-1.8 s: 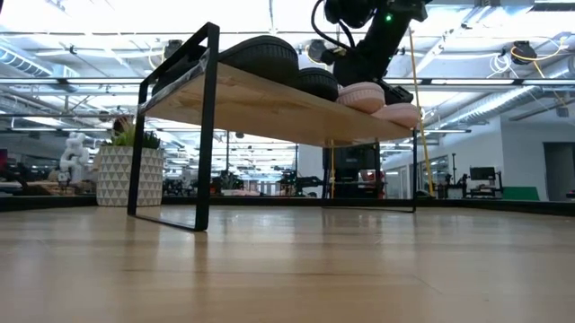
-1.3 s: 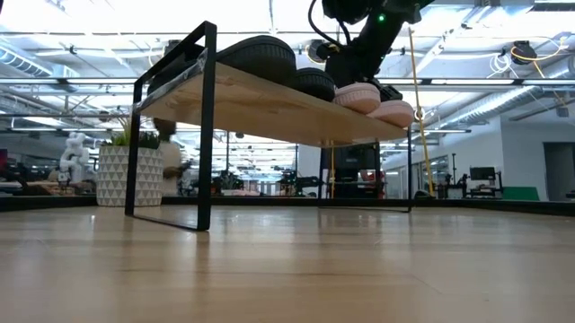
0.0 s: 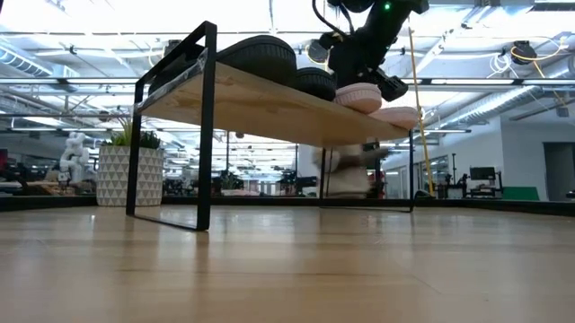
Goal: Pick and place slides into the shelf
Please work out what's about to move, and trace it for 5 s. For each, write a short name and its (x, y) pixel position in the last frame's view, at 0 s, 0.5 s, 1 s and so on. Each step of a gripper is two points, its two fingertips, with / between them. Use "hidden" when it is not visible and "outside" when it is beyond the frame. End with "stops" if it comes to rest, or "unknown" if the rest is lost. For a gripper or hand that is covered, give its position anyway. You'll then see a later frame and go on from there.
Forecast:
robot's left gripper: outside outside outside outside outside outside outside (129, 0)/outside (118, 13)/outside (114, 12)/(110, 0) (101, 17)/(93, 3)
robot's right gripper: (345, 98)/(343, 97) (354, 103)/(346, 96) (356, 96)/(348, 88) (384, 80)/(376, 72) (418, 51)/(415, 43) (442, 21)/(442, 21) outside outside (459, 53)/(459, 53) (470, 40)/(470, 40) (501, 39)/(501, 39)

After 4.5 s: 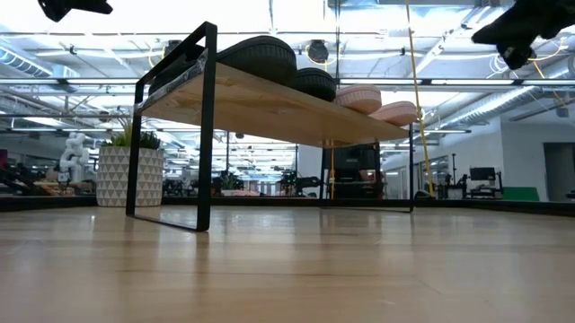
robot's left gripper: (114, 12)/(110, 0) (101, 17)/(93, 3) (112, 18)/(100, 1) (108, 33)/(95, 18) (108, 70)/(94, 57) (97, 75)/(81, 60) stops
robot's right gripper: (470, 40)/(470, 40) (501, 39)/(501, 39) (497, 37)/(497, 37) (479, 69)/(479, 69) (471, 73)/(471, 73) (465, 81)/(465, 81) (465, 93)/(465, 93) (461, 44)/(461, 44) stops

